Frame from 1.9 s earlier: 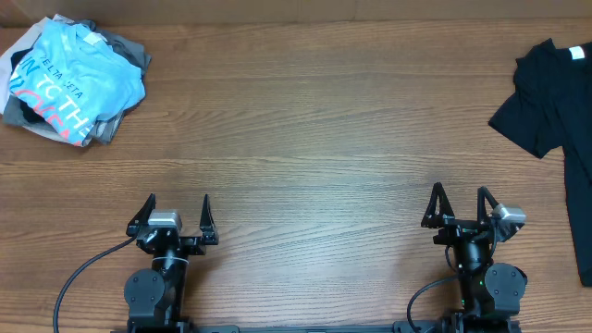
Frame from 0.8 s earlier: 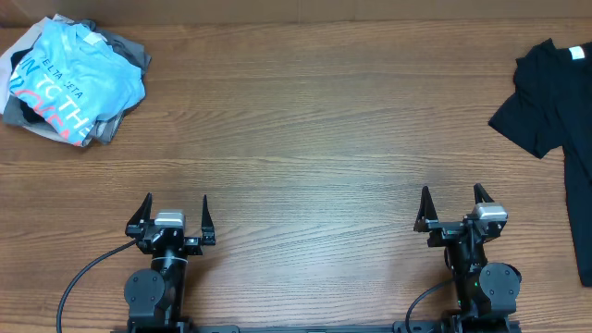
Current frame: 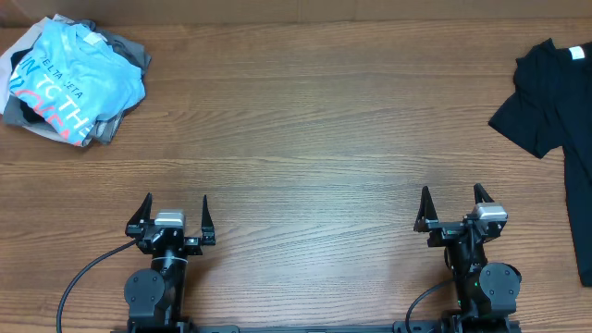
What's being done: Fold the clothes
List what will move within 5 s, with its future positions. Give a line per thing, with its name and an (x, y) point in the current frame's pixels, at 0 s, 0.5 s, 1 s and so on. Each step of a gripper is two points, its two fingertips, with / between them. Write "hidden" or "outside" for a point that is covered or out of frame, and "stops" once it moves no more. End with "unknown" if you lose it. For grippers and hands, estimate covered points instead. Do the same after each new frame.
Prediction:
robot's right gripper: (424, 189)/(474, 186) (393, 206)/(421, 191) (401, 212)/(430, 182) (460, 92)/(517, 98) (493, 73)/(541, 87) (484, 107)/(526, 121) (474, 120)/(512, 133) (477, 121)/(506, 131) (479, 123)/(509, 133) (481, 118)/(513, 128) (483, 108)/(516, 118)

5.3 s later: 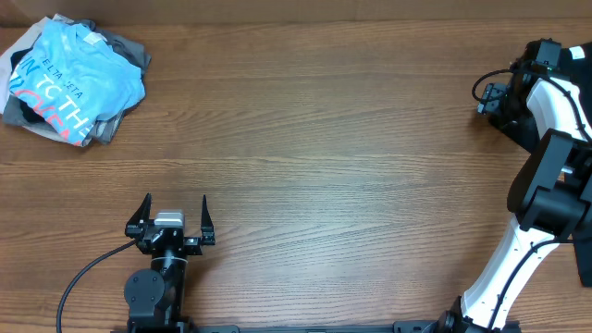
black t-shirt: (566, 122) (566, 122) (566, 122) (566, 122) (490, 122) (414, 122) (371, 127) (350, 136) (329, 145) (320, 148) (320, 148)
robot's left gripper: (151, 196)/(202, 196) (151, 196)/(202, 196) (151, 196)/(202, 196) (151, 196)/(202, 196) (151, 196)/(202, 196) (151, 196)/(202, 196) (151, 196)/(202, 196) (151, 196)/(202, 196) (151, 196)/(202, 196) (151, 196)/(202, 196) (180, 189)/(229, 202)
robot's right gripper: (484, 109)/(514, 119) (485, 108)/(514, 117) (482, 111)/(511, 121) (497, 121)/(497, 121) (477, 106)/(477, 106) (326, 94)/(327, 94) (222, 163)/(234, 155) (283, 107)/(326, 99) (341, 95)/(387, 98) (407, 101)/(454, 124) (476, 122)/(533, 157)

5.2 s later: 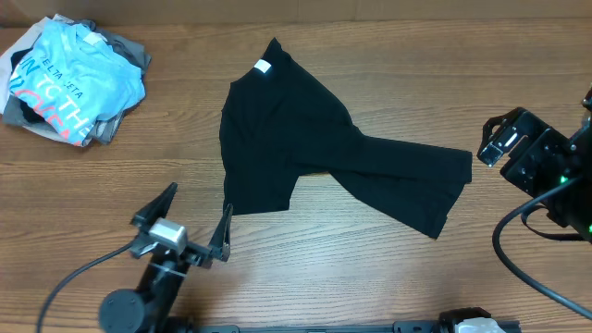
black t-shirt: (320, 148) (320, 148) (320, 148) (320, 148) (320, 148) (320, 148) (320, 148) (310, 152) (295, 156) (281, 160) (278, 161)
robot's left gripper: (175, 184)/(227, 202) (195, 161)/(242, 189) (175, 193)/(227, 190) (196, 189)/(242, 183) (203, 202)/(240, 197) (208, 198)/(241, 194) (216, 198)/(234, 195) (217, 198)/(217, 198) (172, 197)/(172, 197) stops
robot's right gripper: (485, 127)/(542, 162) (454, 126)/(508, 157) (443, 119)/(495, 149) (441, 118)/(493, 147) (441, 118)/(493, 147) (442, 120)/(495, 148) (443, 122)/(495, 150) (444, 125)/(497, 153) (415, 138)/(461, 164) (402, 162)/(440, 188) (405, 148)/(441, 174)

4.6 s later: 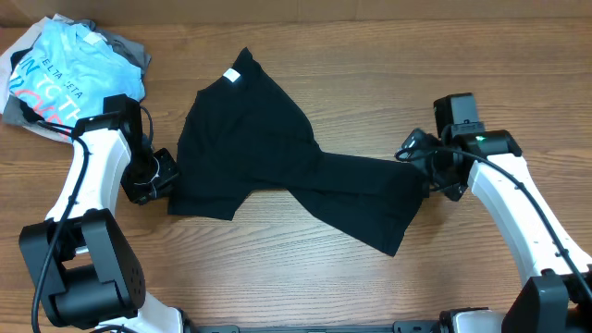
black t-shirt: (278, 161) (278, 161) (278, 161) (278, 161) (282, 161) (298, 150) (305, 150) stops
robot's left gripper: (170, 195)/(170, 194) (170, 195)/(170, 194) (170, 195)/(171, 194) (169, 195)/(171, 194) (169, 199)/(169, 199) (150, 174)/(150, 173) (165, 196)/(196, 178) (186, 208)/(224, 196) (200, 222)/(234, 209) (210, 223)/(239, 211) (213, 222)/(239, 212)
robot's right gripper: (404, 156)/(441, 183) (403, 151)/(440, 175) (408, 167)/(434, 183) (412, 169)/(426, 178) (423, 176)/(423, 176) (447, 145)/(447, 145) (454, 144)/(454, 144) (449, 145)/(451, 145) stops

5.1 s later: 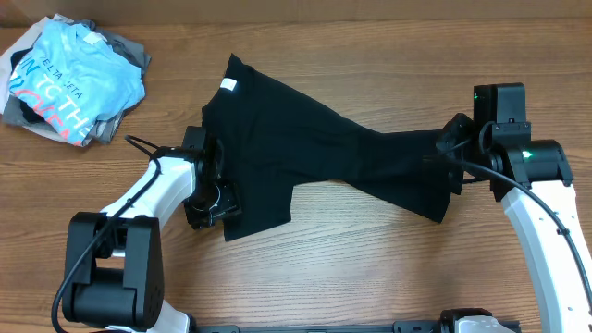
black t-shirt: (307, 151) (309, 150) (313, 148) (324, 167) (308, 189) (273, 209) (284, 157) (287, 163) stops
robot's left gripper: (214, 224)/(238, 214) (225, 224)/(225, 223) (209, 183)/(209, 182) (184, 179)/(184, 179) (137, 188)/(137, 188) (78, 175)/(78, 175) (171, 32)/(171, 32) (171, 81)/(218, 70) (186, 134)/(235, 125) (193, 152)/(240, 144) (194, 149)/(241, 141)
robot's right gripper: (449, 142)/(451, 143) (450, 142)/(450, 142) (454, 139)/(454, 139) (464, 137)/(464, 137) (479, 137)/(479, 137) (495, 124)/(495, 125) (438, 76)/(438, 77) (413, 80)/(451, 106) (401, 101)/(434, 118) (387, 121)/(414, 135) (385, 125)/(409, 137)

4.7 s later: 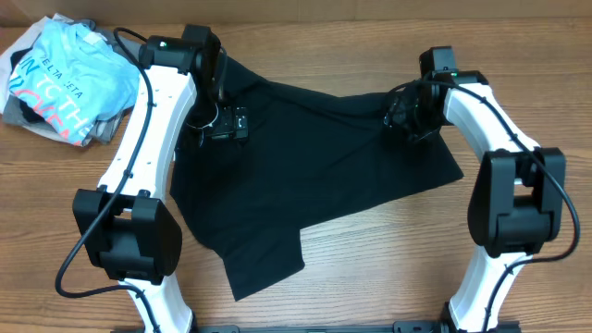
robot's left gripper: (194, 151)/(241, 143) (195, 148)/(241, 140) (195, 148)/(242, 140) (195, 147)/(242, 139) (196, 145)/(242, 137) (198, 143)/(244, 135) (231, 143)/(277, 142) (229, 168)/(278, 167) (216, 178)/(271, 176) (212, 243)/(268, 238) (218, 276)/(266, 264)
robot's right gripper: (385, 126)/(410, 138) (386, 128)/(411, 141) (389, 126)/(413, 138) (396, 132)/(403, 136) (402, 112)/(402, 112) (420, 35)/(426, 40) (442, 51)/(477, 76) (459, 59)/(500, 91) (483, 66)/(533, 100) (455, 137)/(501, 165) (433, 149)/(475, 174)

